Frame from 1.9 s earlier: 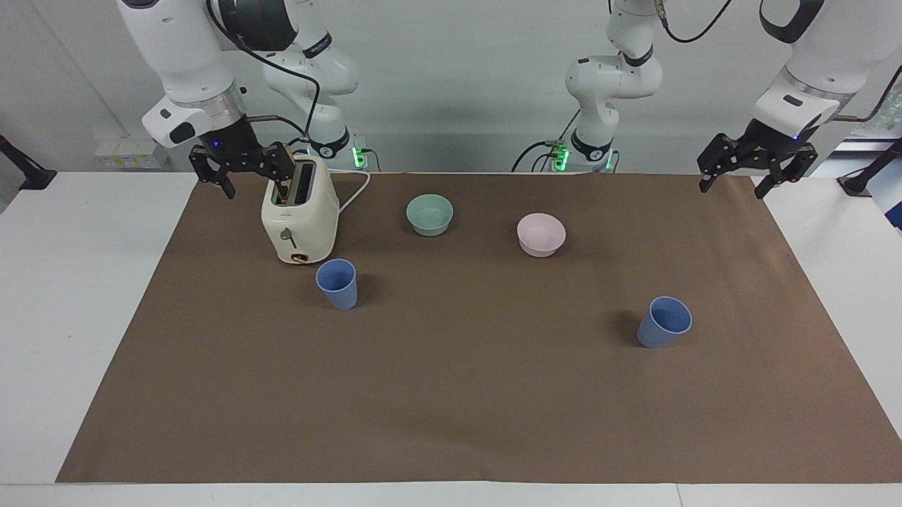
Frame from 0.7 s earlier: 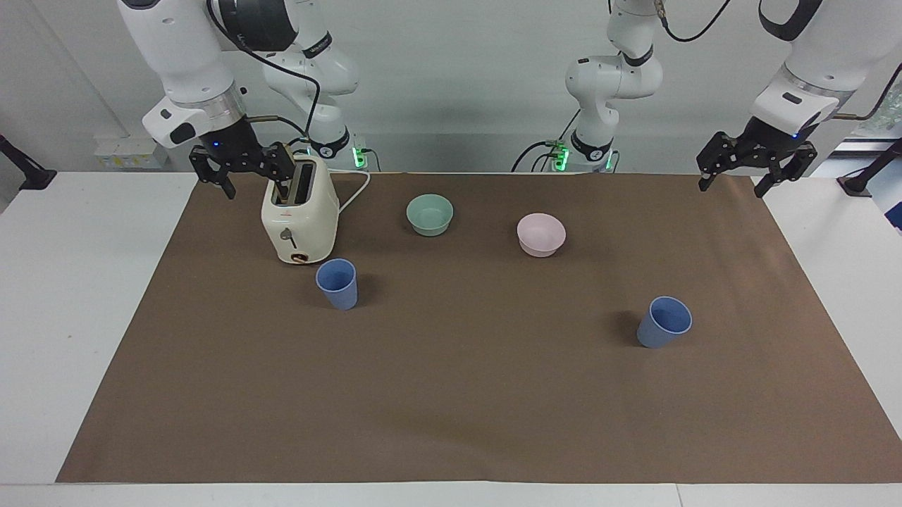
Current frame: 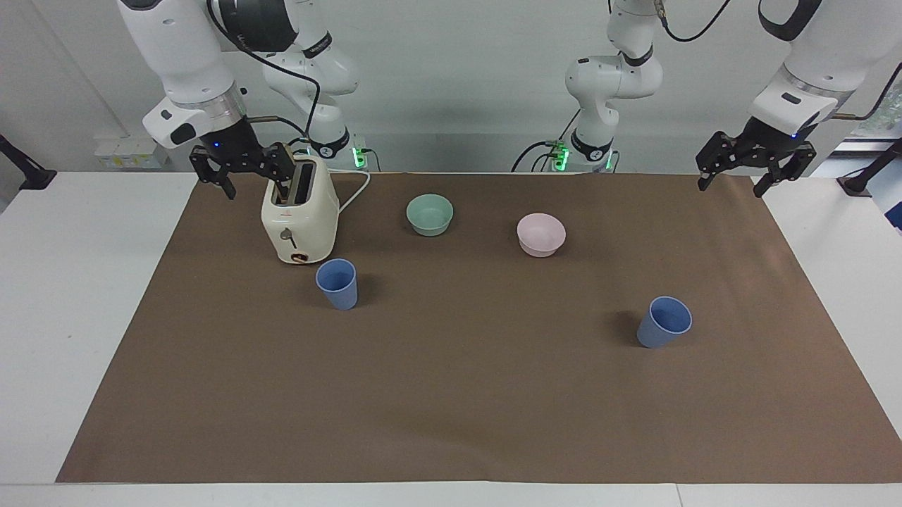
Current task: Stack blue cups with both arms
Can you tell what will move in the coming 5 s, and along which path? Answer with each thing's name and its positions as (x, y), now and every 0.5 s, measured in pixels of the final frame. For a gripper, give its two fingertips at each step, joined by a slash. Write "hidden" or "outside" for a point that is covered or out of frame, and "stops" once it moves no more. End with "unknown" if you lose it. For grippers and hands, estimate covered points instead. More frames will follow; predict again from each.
robot's left gripper: (705, 187)/(757, 192) (705, 187)/(757, 192) (704, 187)/(756, 192) (704, 187)/(756, 192) (703, 186)/(754, 191) (702, 186)/(753, 191) (692, 207)/(742, 212) (670, 251)/(716, 256) (667, 293)/(712, 297) (669, 316)/(709, 318) (682, 321)/(686, 322)

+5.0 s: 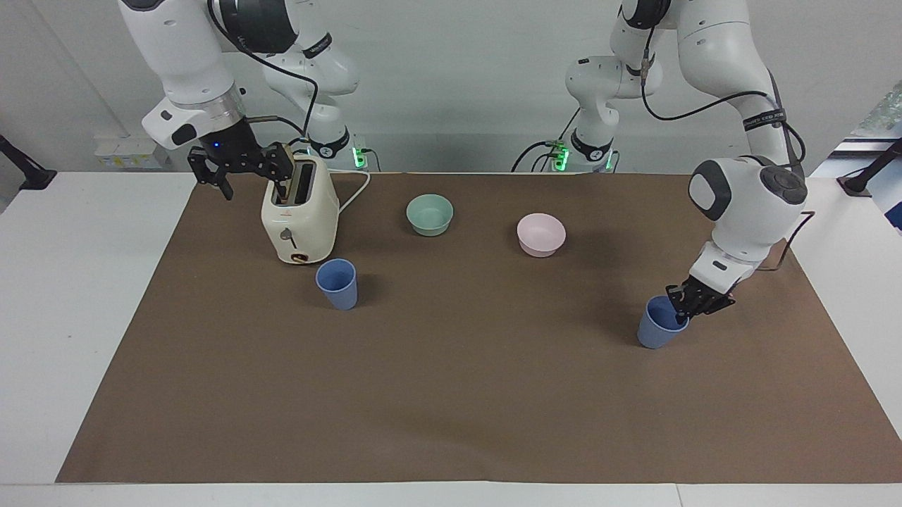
blue cup: (661, 321) (605, 315) (513, 285) (505, 280) stops
blue cup: (337, 283) (337, 283) (337, 283) (337, 283) (337, 283) (337, 283) (337, 283) (337, 283) (335, 283) (355, 271) (411, 261)
robot's left gripper: (682, 321)/(685, 322) (620, 315)/(622, 315) (523, 284)/(525, 284) (511, 281)/(536, 285) (570, 263)/(614, 269) (660, 227)/(709, 232) (701, 186)/(753, 190) stops
robot's right gripper: (232, 196)/(282, 194) (232, 196)/(282, 194) (232, 196)/(282, 194) (232, 196)/(282, 194) (240, 204)/(289, 201) (268, 248)/(313, 243) (285, 285)/(327, 280) (300, 287)/(327, 283) (314, 285)/(316, 285) (324, 267)/(326, 267) (395, 258)/(398, 257)

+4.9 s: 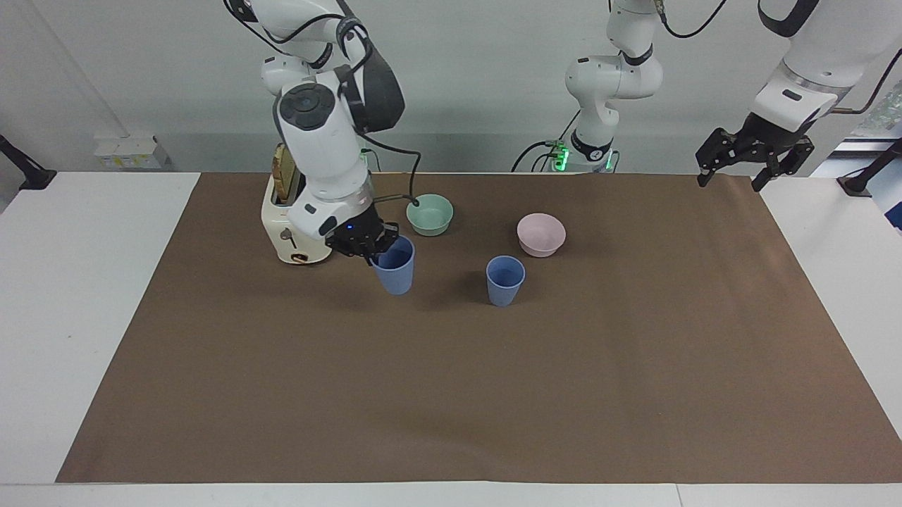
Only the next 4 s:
blue cup: (395, 265) (455, 251) (496, 250) (507, 258) (505, 266) (503, 275) stops
robot's right gripper: (370, 262)/(373, 262) (442, 244)/(445, 244) (471, 246)/(474, 246) (487, 252)/(490, 252) (481, 253)/(491, 253) (449, 251)/(492, 253) (360, 235)/(408, 236) (258, 200)/(310, 202) (198, 181)/(249, 182)

